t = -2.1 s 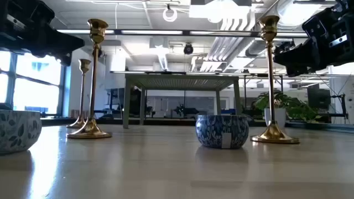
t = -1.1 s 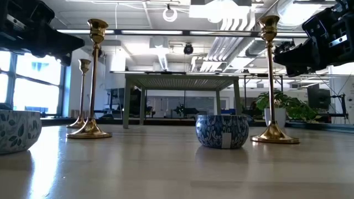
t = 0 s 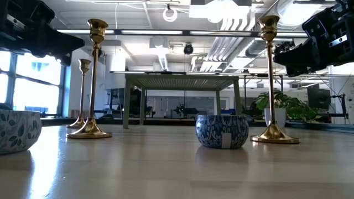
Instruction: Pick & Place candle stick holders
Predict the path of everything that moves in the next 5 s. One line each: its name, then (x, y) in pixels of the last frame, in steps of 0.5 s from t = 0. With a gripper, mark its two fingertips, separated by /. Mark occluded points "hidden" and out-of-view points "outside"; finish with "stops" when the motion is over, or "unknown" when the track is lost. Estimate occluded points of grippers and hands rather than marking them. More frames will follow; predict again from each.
robot's left gripper: (82, 44)/(82, 44) (74, 25)/(74, 25) (75, 31)/(75, 31) (80, 37)/(80, 37) (87, 46)/(87, 46) (87, 47)/(87, 46) (90, 52)/(88, 43) (89, 29)/(86, 15) outside outside outside
robot's right gripper: (274, 60)/(274, 60) (274, 60)/(274, 60) (274, 60)/(274, 60) (273, 57)/(273, 57) (268, 27)/(268, 28) (267, 32)/(267, 32) (267, 32)/(266, 40) (269, 15)/(267, 28) outside/(269, 6) outside/(268, 11) outside/(269, 7)

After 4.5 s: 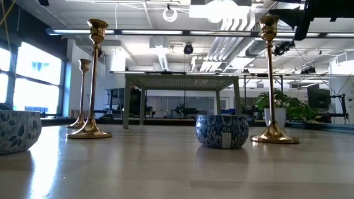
robot's left gripper: outside outside outside outside outside outside (80, 1)/outside (71, 24)/(84, 20) (84, 44)/(96, 38) (74, 52)/(87, 46) (74, 61)/(87, 57)
robot's right gripper: outside/(268, 11) outside/(269, 7) outside/(268, 7) outside outside/(268, 6) (264, 6)/(267, 15) (262, 13)/(266, 20) stops

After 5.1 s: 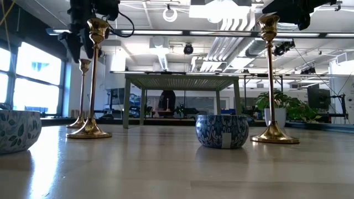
brass candlestick holder: (82, 95) (82, 95) (82, 95) (80, 94) (78, 94) (76, 94) (96, 60) (124, 33) (138, 36) (148, 48) (149, 54)
robot's left gripper: (77, 62)/(90, 58) (74, 67)/(85, 64) (79, 69)/(90, 66) (78, 70)/(89, 66) (82, 73)/(88, 71) (77, 72)/(80, 71) (96, 39)/(99, 37) (112, 7)/(116, 5) (137, 19)/(140, 18) (144, 28)/(147, 25) (140, 40)/(143, 38)
robot's right gripper: (262, 13)/(264, 20) (262, 13)/(264, 20) (262, 13)/(264, 20) (262, 13)/(264, 20) (262, 13)/(264, 21) (262, 13)/(264, 21) (261, 9)/(264, 16) (260, 4)/(263, 12) (260, 1)/(261, 9) (261, 5)/(262, 14) (261, 6)/(262, 15)

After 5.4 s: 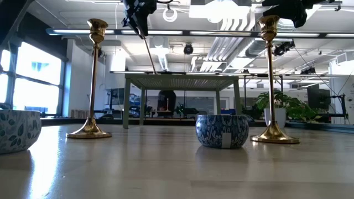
brass candlestick holder: (150, 55) (160, 55) stops
robot's left gripper: (142, 39)/(145, 36) (143, 38)/(145, 36) (138, 31)/(140, 28) outside outside outside outside outside outside outside outside
robot's right gripper: (261, 6)/(262, 14) (261, 6)/(262, 14) (261, 4)/(262, 13) (261, 1)/(261, 10) outside/(261, 9) outside/(262, 11) (260, 9)/(258, 19) (258, 10)/(256, 22) stops

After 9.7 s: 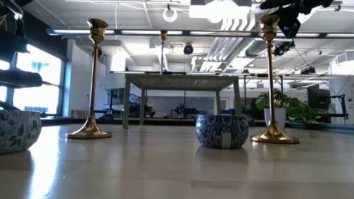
robot's right gripper: (260, 8)/(257, 21) (260, 11)/(258, 23) (261, 12)/(259, 25) (261, 12)/(259, 24) (260, 13)/(258, 25) (260, 14)/(259, 25) (261, 16)/(259, 28) (261, 17)/(259, 28) stops

